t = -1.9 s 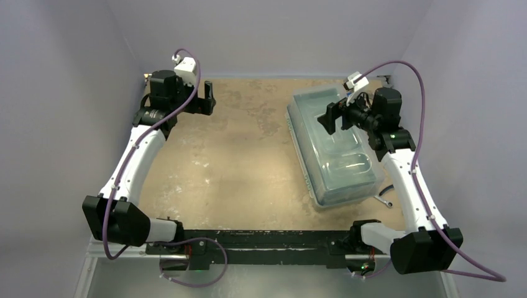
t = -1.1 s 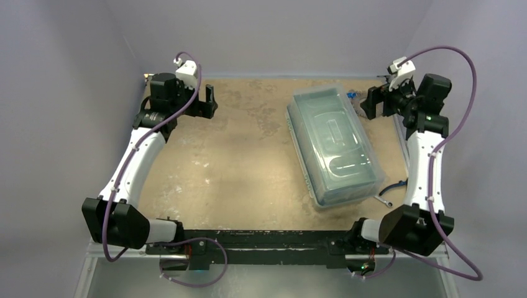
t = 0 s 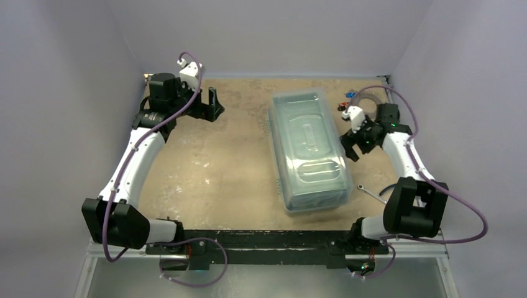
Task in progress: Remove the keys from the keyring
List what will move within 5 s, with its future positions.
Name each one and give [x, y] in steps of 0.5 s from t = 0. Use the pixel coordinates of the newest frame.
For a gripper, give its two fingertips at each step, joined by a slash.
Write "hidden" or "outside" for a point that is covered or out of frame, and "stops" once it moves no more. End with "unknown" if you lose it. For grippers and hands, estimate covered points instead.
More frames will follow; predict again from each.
translucent plastic storage box: [310, 151] [266, 156] [251, 158] [249, 157] [206, 135] [156, 116] [140, 116] stops
large metal keyring with tagged keys: [366, 105] [366, 105] [366, 105] [366, 105] [366, 105] [366, 105] [366, 105] [366, 105] [366, 105] [366, 105] [314, 134]
robot's left gripper: [201, 101]/[223, 109] [220, 101]/[238, 117] [280, 166]/[279, 195] [294, 181]/[289, 210] [242, 148]/[242, 174] [183, 135]/[186, 160] [170, 131]/[175, 155] [209, 130]/[218, 153] [210, 131]/[221, 153] [211, 130]/[224, 151] [215, 130]/[229, 149]
robot's right gripper: [346, 155]/[361, 140] [288, 157]/[296, 141] [311, 133]/[325, 123] [321, 128]/[335, 121] [321, 128]/[334, 120] [321, 128]/[334, 119] [323, 128]/[337, 119] [342, 106]/[360, 101] [342, 105]/[360, 103] [339, 108]/[356, 107] [290, 146]/[304, 137]

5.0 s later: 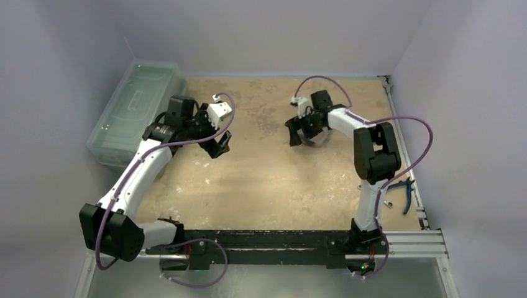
large metal keyring with tagged keys: [315, 133] [284, 161] [284, 162] [284, 162] [281, 164] [281, 163] [279, 157] [276, 151] [275, 150] [275, 147] [274, 139]
robot's left gripper: [215, 130]/[229, 149] [225, 143]/[237, 157] [242, 155]/[249, 161] [257, 173]/[263, 176] [263, 167]/[270, 167] [270, 163]/[271, 162] [265, 155]/[265, 154] [263, 151]/[263, 150] [263, 153]/[263, 152] [263, 152]/[263, 151] [254, 134]/[258, 129]
robot's right gripper: [291, 145]/[305, 137] [280, 183]/[287, 169] [298, 155]/[310, 145] [296, 155]/[307, 149] [289, 168]/[296, 162] [288, 169]/[295, 163] [288, 158]/[298, 140] [280, 166]/[290, 146] [270, 170]/[278, 150] [276, 159]/[278, 153] [277, 147]/[278, 146]

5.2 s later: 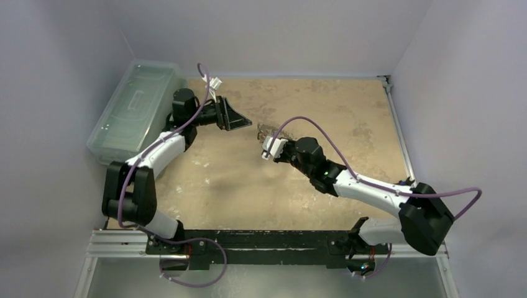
large metal keyring with tagged keys: [273, 135] [269, 130] [265, 132] [263, 131] [264, 131] [267, 133] [264, 139] [256, 148] [248, 158] [248, 168] [253, 173]
robot's left gripper: [246, 120]/[251, 122] [244, 129]/[247, 135] [253, 130]/[255, 138] [257, 132]/[259, 140] [256, 135]/[257, 136] [255, 136]/[255, 137] [249, 137]/[249, 138] [246, 138]/[247, 139] [241, 141]/[240, 143] [236, 149]/[236, 151] [243, 151]/[242, 152]
robot's right gripper: [279, 140]/[279, 139] [275, 130]/[275, 130] [273, 135]/[273, 134] [272, 134]/[272, 133] [272, 134]/[272, 133] [278, 134]/[278, 134] [275, 145]/[275, 145] [270, 163]/[275, 148] [272, 159]/[276, 139] [269, 152]/[270, 137] [266, 154]/[266, 144]

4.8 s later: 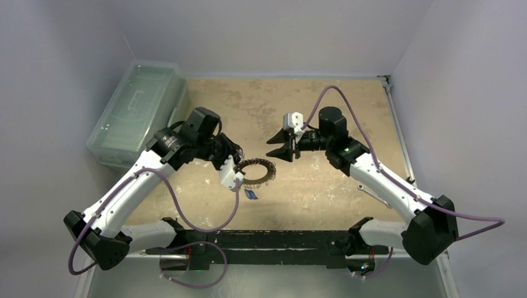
large metal keyring with tagged keys: [255, 173] [248, 174] [266, 173] [261, 180] [260, 181] [262, 180] [252, 181] [254, 182] [263, 181] [263, 183] [256, 183]
robot's left gripper: [240, 149]/[239, 150] [247, 154]/[246, 155] [255, 153]/[254, 153] [258, 152]/[257, 153] [260, 153]/[259, 153] [259, 153]/[259, 153] [254, 153]/[253, 153] [251, 157]/[250, 157] stops
robot's right gripper: [266, 153]/[267, 142] [265, 153]/[265, 146] [264, 156]/[264, 150] [258, 164]/[258, 159] [257, 165]/[257, 161] [257, 164]/[257, 164] stops

